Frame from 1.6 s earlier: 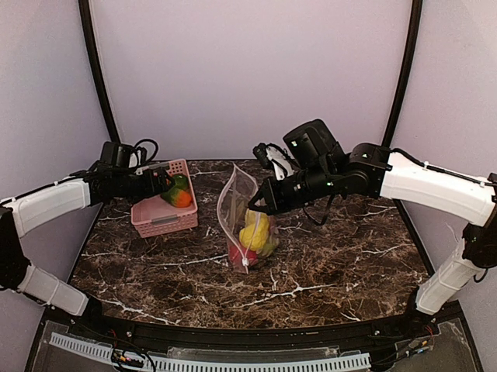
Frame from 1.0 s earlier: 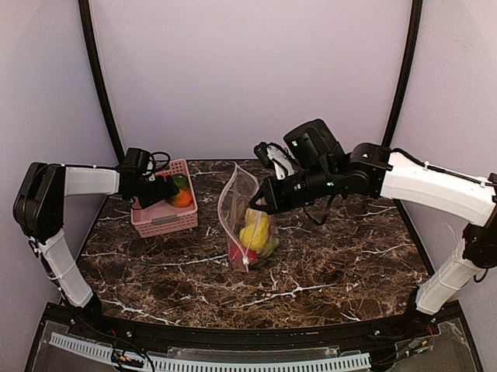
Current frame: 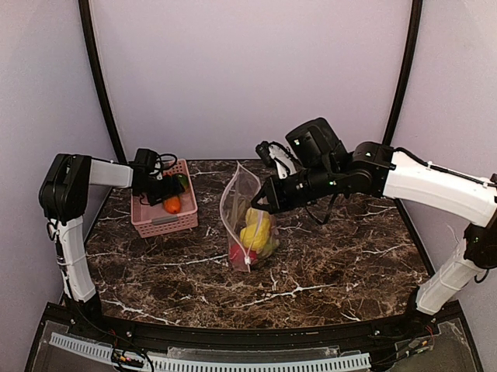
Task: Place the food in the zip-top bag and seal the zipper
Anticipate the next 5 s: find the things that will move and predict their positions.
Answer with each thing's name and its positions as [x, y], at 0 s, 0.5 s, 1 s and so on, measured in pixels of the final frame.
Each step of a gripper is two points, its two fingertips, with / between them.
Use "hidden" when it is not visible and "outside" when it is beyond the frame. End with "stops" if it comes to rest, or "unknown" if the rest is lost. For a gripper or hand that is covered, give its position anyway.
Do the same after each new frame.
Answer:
green and orange mango: [170, 198] [166, 190] [161, 182] [164, 177] [197, 185] [229, 193] [233, 192] [231, 200] [230, 205] [232, 204] [229, 221]
left gripper: [179, 194]/[172, 183] [174, 182]/[168, 173] [170, 170]/[164, 163] [173, 162]/[167, 156] [209, 172]/[202, 165] [244, 182]/[236, 175] [247, 182]/[240, 179] [246, 193]/[239, 190] [246, 200]/[239, 196] [246, 197]/[239, 192] [232, 194]/[229, 189]

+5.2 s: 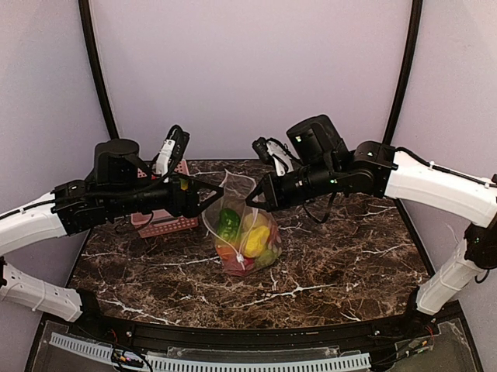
clear zip-top bag: [242, 225] [242, 225] [245, 222] [233, 217] [240, 222] stops
green and orange mango: [227, 232] [228, 233] [232, 229] [225, 222] [231, 231] [231, 233] stops
left gripper: [223, 193]/[221, 188] [211, 208]/[210, 205] [227, 203]/[226, 200] [228, 187]/[227, 183] [214, 190]/[212, 187] [205, 178]/[203, 175] [183, 162]/[181, 158] [169, 168]/[163, 163] [175, 176]/[172, 169] [180, 182]/[179, 174] [182, 183]/[184, 175]
right gripper: [246, 203]/[247, 200] [246, 202]/[247, 199] [247, 201]/[248, 198] [255, 197]/[255, 194] [255, 204]/[256, 200] [255, 203]/[256, 200] [256, 202]/[256, 199] [256, 202]/[257, 198] [254, 202]/[255, 199] [252, 203]/[253, 200] [250, 204]/[251, 201]

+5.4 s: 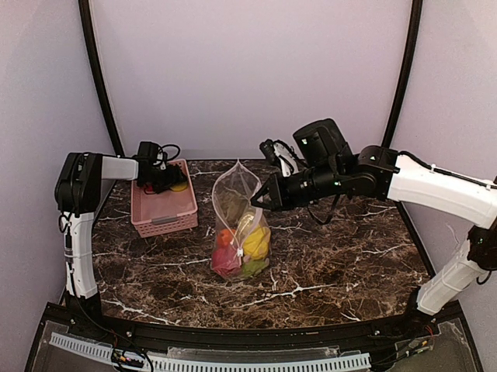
round green-yellow fruit: [178, 182] [178, 182] [164, 162] [169, 160] [192, 166] [224, 176] [231, 191] [230, 196] [230, 200] [231, 201] [231, 204]
left gripper: [182, 183]/[184, 175] [182, 183]/[184, 175] [170, 162]/[170, 155] [176, 159]/[172, 152] [200, 166]/[194, 160] [231, 179]/[224, 172] [241, 196]/[235, 189] [241, 202]/[235, 193] [242, 204]/[235, 195] [243, 204]/[235, 193] [224, 186]/[220, 179]

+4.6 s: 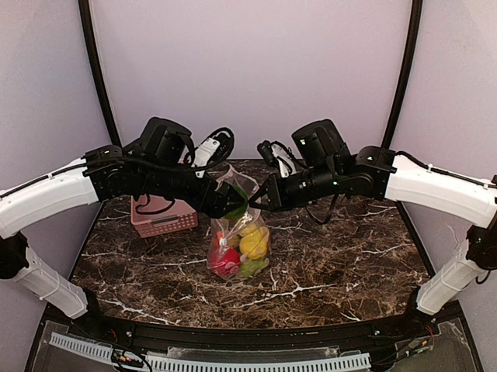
round green-yellow fruit: [231, 202] [231, 205] [241, 229] [242, 231] stops
left gripper: [244, 204]/[235, 192] [217, 179]/[215, 174] [210, 201]/[209, 197] [201, 192]/[200, 188] [170, 181]/[170, 174] [155, 189]/[158, 178] [158, 187]/[162, 176] [160, 189]/[164, 178] [160, 191]/[165, 180] stops

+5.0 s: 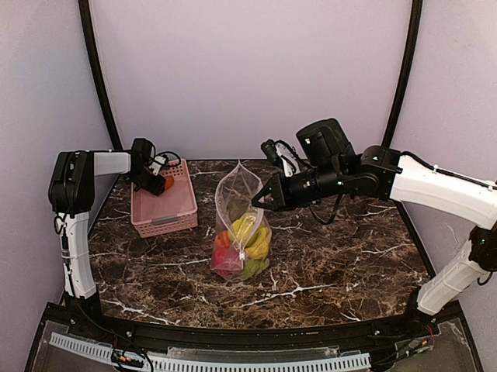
red and orange mango: [162, 184] [162, 180] [150, 145] [174, 169] [203, 182] [226, 189] [223, 198] [231, 196] [232, 200] [232, 209] [235, 210]
left gripper: [159, 194]/[165, 182] [158, 189]/[163, 178] [151, 155]/[147, 146] [177, 179]/[171, 173] [205, 191]/[198, 185] [227, 197]/[218, 189] [226, 204]/[218, 195] [236, 201]/[229, 192] [240, 199]/[235, 187] [231, 188]/[221, 172] [210, 192]/[208, 186]

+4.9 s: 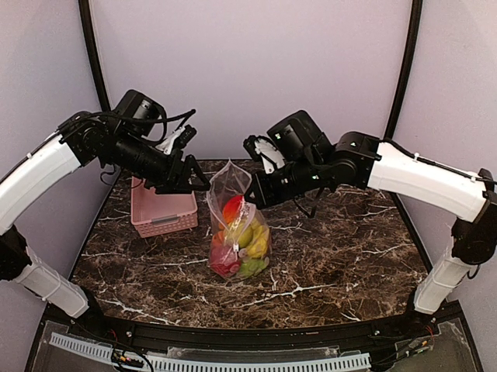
clear zip-top bag: [237, 223] [237, 223] [235, 207] [264, 225] [265, 225] [266, 223] [267, 223] [268, 225] [263, 225] [235, 229] [243, 229]
green and orange mango: [221, 238] [221, 238] [217, 218] [254, 231] [256, 234] [256, 232] [256, 232] [258, 234] [252, 236] [217, 236] [227, 236]
round green-yellow fruit: [239, 233] [239, 233] [242, 222] [265, 238] [266, 240] [266, 238] [266, 238] [272, 240] [268, 242] [241, 247] [250, 249]
red and orange mango: [235, 210] [235, 210] [238, 196] [270, 214] [273, 219] [275, 218] [276, 218] [278, 217] [272, 218] [240, 222] [250, 223]
left gripper: [210, 188]/[207, 182] [214, 208]/[212, 204] [227, 163]/[226, 160] [234, 169]/[232, 165] [218, 191]/[217, 187] [227, 221]/[227, 216] [236, 219]/[235, 214] [233, 209]/[232, 205] [231, 205]/[230, 201] [239, 187]/[238, 183] [241, 188]/[241, 184]
right gripper: [244, 199]/[245, 196] [243, 197]/[244, 194] [245, 178]/[245, 175] [248, 181]/[249, 178] [261, 180]/[261, 176] [263, 178]/[264, 175] [266, 176]/[267, 173] [276, 161]/[278, 157] [296, 168]/[299, 162] [304, 172]/[307, 164] [298, 185]/[306, 171]

